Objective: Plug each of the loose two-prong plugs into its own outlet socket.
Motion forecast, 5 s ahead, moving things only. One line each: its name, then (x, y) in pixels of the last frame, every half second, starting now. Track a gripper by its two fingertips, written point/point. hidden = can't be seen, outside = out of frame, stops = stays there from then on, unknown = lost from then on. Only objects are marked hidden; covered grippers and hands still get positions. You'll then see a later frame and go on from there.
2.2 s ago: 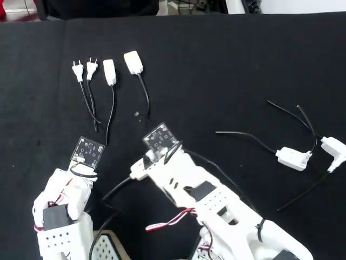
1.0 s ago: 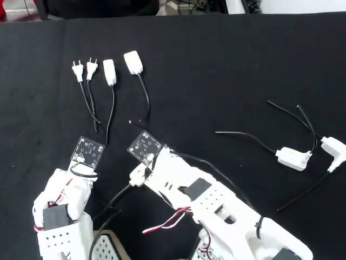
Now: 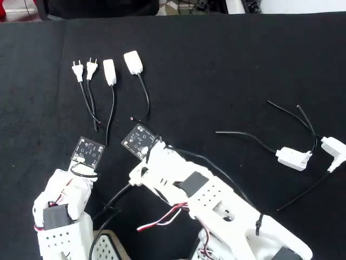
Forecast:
white outlet socket with black cord: (142, 172) (142, 172) (142, 173) (142, 173) (143, 173) (175, 159) hidden hidden hidden (284, 136) (284, 136)
left gripper: (83, 186)/(76, 184) (83, 186)/(76, 184) (83, 186)/(76, 184) (83, 186)/(76, 184) (83, 186)/(76, 184) (83, 186)/(76, 184) (83, 186)/(76, 184) (80, 182)/(72, 180) (85, 135)/(63, 135) (114, 91)/(87, 89) (118, 75)/(102, 75)
right gripper: (145, 170)/(151, 164) (145, 169)/(151, 163) (145, 170)/(151, 164) (146, 170)/(152, 164) (147, 171)/(153, 165) (180, 156)/(187, 151) (260, 147)/(267, 147) (277, 143)/(290, 146) (269, 143)/(287, 146) (227, 146)/(245, 143) (214, 151)/(230, 148)

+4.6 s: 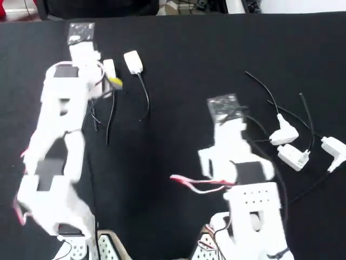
white outlet socket with black cord: (110, 72) (110, 72) hidden hidden hidden hidden hidden hidden (135, 173) hidden (132, 164)
left gripper: (121, 83)/(94, 80) (117, 73)/(104, 74) (121, 92)/(109, 91) (125, 110)/(114, 108) (129, 129)/(118, 125) (132, 168)/(123, 159) (137, 194)/(124, 174) (139, 196)/(125, 173) (137, 181)/(127, 167) (136, 173)/(126, 161) (125, 163)/(114, 154)
right gripper: (217, 146)/(235, 142) (214, 153)/(229, 149) (214, 154)/(230, 150) (215, 155)/(230, 151) stops

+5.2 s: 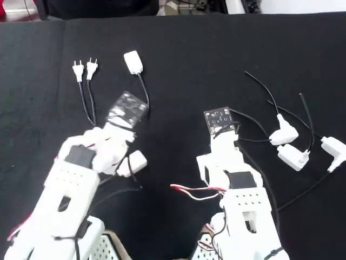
white two-prong plug with black cord: (78, 71) (78, 71) (78, 71) (78, 71) (78, 71) hidden hidden (122, 81) (122, 81) hidden (128, 73)
white two-prong plug with black cord: (91, 69) (91, 69) (91, 69) hidden hidden (92, 70) hidden (119, 83) stops
left gripper: (120, 159)/(109, 151) (48, 148)/(29, 161) (51, 167)/(40, 173) (51, 171)/(41, 176) (50, 175)/(43, 178) (51, 175)/(43, 178) (51, 175)/(43, 179) (51, 175)/(44, 179) (52, 175)/(44, 179) (52, 175)/(44, 179) (55, 177)/(47, 180)
right gripper: (216, 157)/(231, 153) (212, 142)/(228, 138) (139, 112)/(152, 102) (109, 104)/(122, 95) (86, 99)/(97, 90) (87, 102)/(93, 97) (105, 91)/(109, 87) (166, 61)/(171, 58) (172, 105)/(183, 98) (131, 105)/(142, 96) (139, 99)/(146, 90)

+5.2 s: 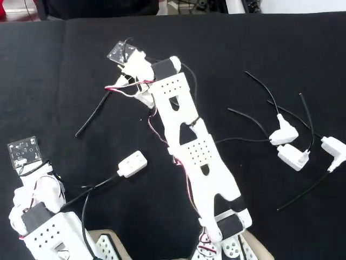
white two-prong plug with black cord: (128, 73) (128, 73) (128, 74) (129, 75) (129, 75) (129, 76) (131, 78) (146, 88) (164, 124) (178, 158) (178, 158)
white two-prong plug with black cord: (121, 82) (121, 82) (121, 82) (121, 82) (121, 82) (121, 82) (121, 84) (127, 91) (127, 90) stops
right gripper: (142, 96)/(148, 88) (143, 95)/(148, 89) (147, 97)/(153, 89) (156, 95)/(164, 86) (154, 100)/(161, 92) (152, 104)/(158, 98) (154, 109)/(158, 104) (177, 113)/(181, 108) (212, 133)/(216, 125) (232, 152)/(238, 141) (196, 154)/(207, 144)

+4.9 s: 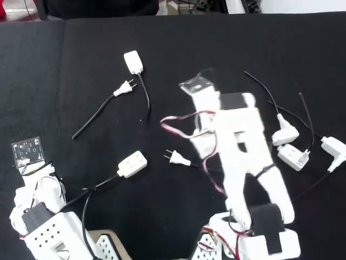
white two-prong plug with black cord: (178, 158) hidden hidden hidden hidden (185, 161) (185, 161) (183, 160) (183, 160) (183, 160) (189, 162)
right gripper: (202, 149)/(214, 140) (172, 172)/(182, 161) (171, 166)/(179, 155) (175, 164)/(181, 155) (181, 164)/(182, 155) (185, 165)/(183, 154) (188, 161)/(188, 149) (191, 154)/(198, 145) (189, 153)/(205, 152) (190, 155)/(200, 155) (188, 155)/(196, 153)

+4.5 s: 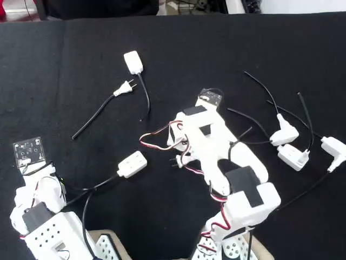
white two-prong plug with black cord: (183, 160) (189, 162) (194, 164) (197, 168) hidden hidden hidden hidden hidden hidden hidden
right gripper: (190, 155)/(200, 155) (188, 155)/(196, 153) (186, 155)/(193, 151) (185, 155)/(191, 150) (188, 162)/(195, 154) (190, 167)/(198, 156) (185, 166)/(193, 156) (176, 165)/(185, 155) (183, 162)/(190, 153) (190, 161)/(196, 153) (195, 162)/(201, 154)

